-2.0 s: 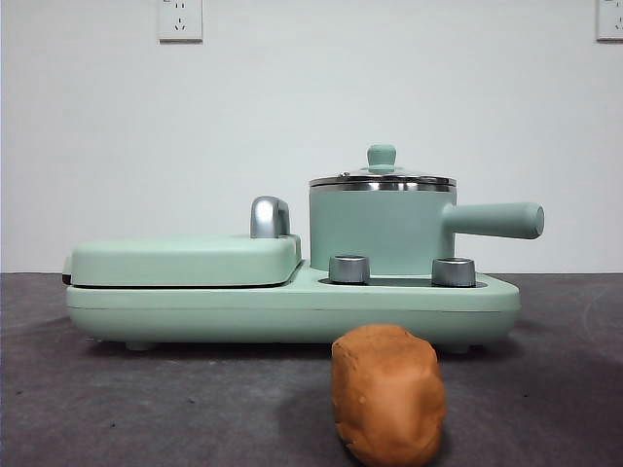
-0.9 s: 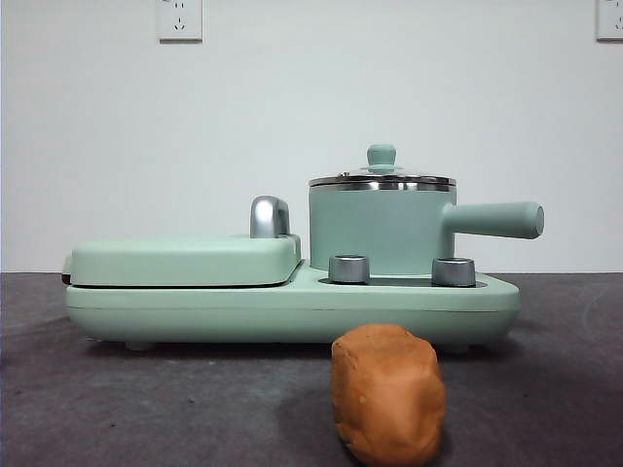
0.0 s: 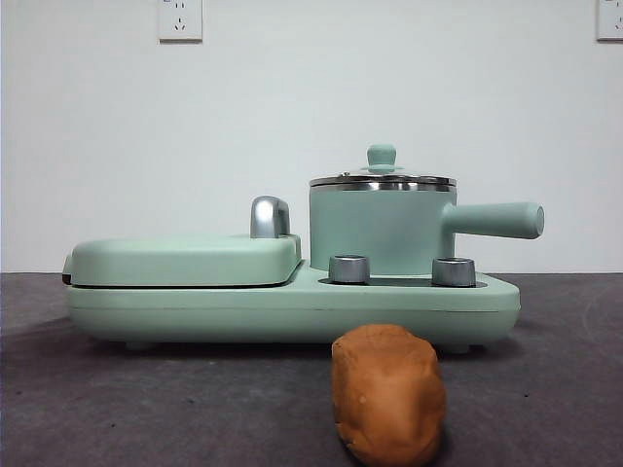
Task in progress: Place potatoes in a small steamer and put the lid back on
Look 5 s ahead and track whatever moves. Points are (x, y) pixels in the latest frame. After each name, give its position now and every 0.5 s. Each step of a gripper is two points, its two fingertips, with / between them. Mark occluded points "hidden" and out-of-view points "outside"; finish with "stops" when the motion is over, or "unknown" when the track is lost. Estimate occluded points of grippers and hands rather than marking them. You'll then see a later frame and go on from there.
glass lid with green knob: (383, 172) (383, 172) (383, 172) (383, 172) (383, 172) (383, 172) (383, 172) (383, 172) (383, 172) (380, 157) (356, 98)
left gripper: outside outside (62, 14)/(87, 0) (147, 25)/(188, 0) (259, 19)/(316, 0) (316, 95)/(378, 67) (351, 142)/(412, 127) (359, 158)/(417, 147) (364, 167)/(411, 160) (366, 148)/(394, 145) (342, 82)/(369, 78)

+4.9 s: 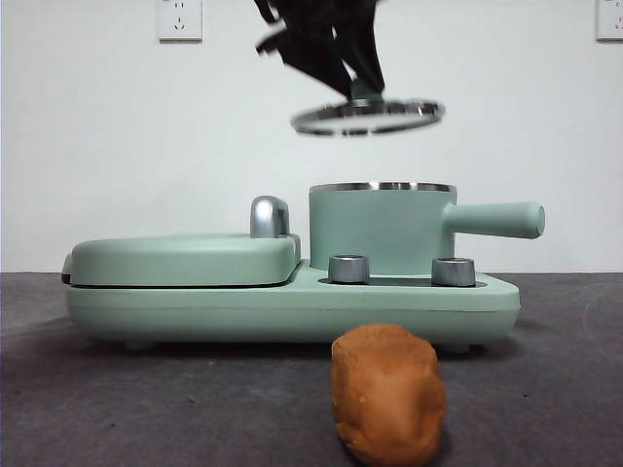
glass lid with green knob: (368, 112) (311, 44) (226, 49) (190, 56) (174, 59) (173, 59) (173, 59) (173, 59) (179, 58) (181, 57) (181, 63)
orange-brown potato: (387, 395) (387, 395) (387, 395) (387, 395) (387, 395) (381, 400) (388, 351) (358, 142) (386, 92) (384, 137) (381, 187)
left gripper: (353, 98)/(381, 93) (295, 22)/(324, 19) (214, 26)/(245, 26) (176, 33)/(210, 35) (160, 37)/(194, 39) (160, 37)/(193, 39) (160, 37)/(193, 39) (160, 37)/(193, 39) (165, 35)/(198, 36) (167, 34)/(201, 35) (168, 41)/(201, 41)
right gripper: outside outside (394, 27)/(503, 108) (328, 212)/(455, 242) (308, 349)/(442, 343) (304, 403)/(409, 383) (318, 359)/(406, 336) (311, 148)/(382, 137) (352, 88)/(410, 91) (355, 130)/(405, 134) (352, 183)/(399, 184)

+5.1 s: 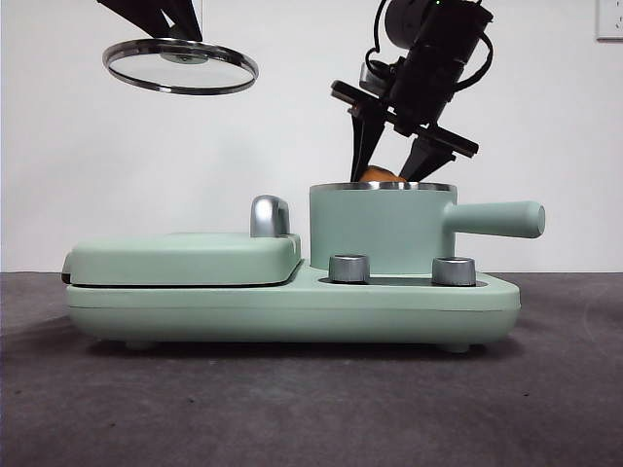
glass lid with green knob: (181, 64) (196, 90) (226, 84) (307, 89) (351, 114) (372, 127) (380, 161) (383, 164) (384, 173) (380, 171) (376, 169)
left gripper: (168, 42)/(201, 42) (184, 67)/(215, 68) (213, 61)/(244, 60) (296, 69)/(321, 64) (342, 97)/(365, 92) (361, 110)/(385, 106) (368, 146)/(391, 142) (371, 150)/(395, 145) (373, 162)/(396, 159) (369, 162)/(393, 159) (365, 160)/(390, 156)
right gripper: (351, 189)/(398, 190) (348, 193)/(412, 195) (442, 103)/(518, 109) (477, 0)/(559, 28) outside outside outside outside outside outside outside

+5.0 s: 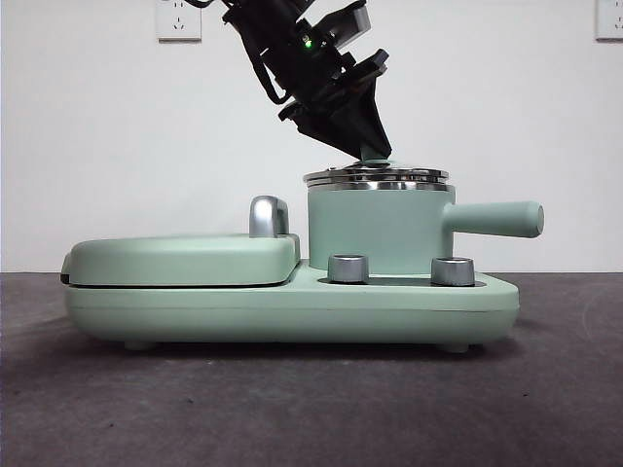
left gripper: (365, 160)/(389, 156) (376, 162)/(400, 158) (372, 163)/(396, 160) (368, 166)/(398, 161) outside outside (0, 44)/(34, 29) outside outside outside outside

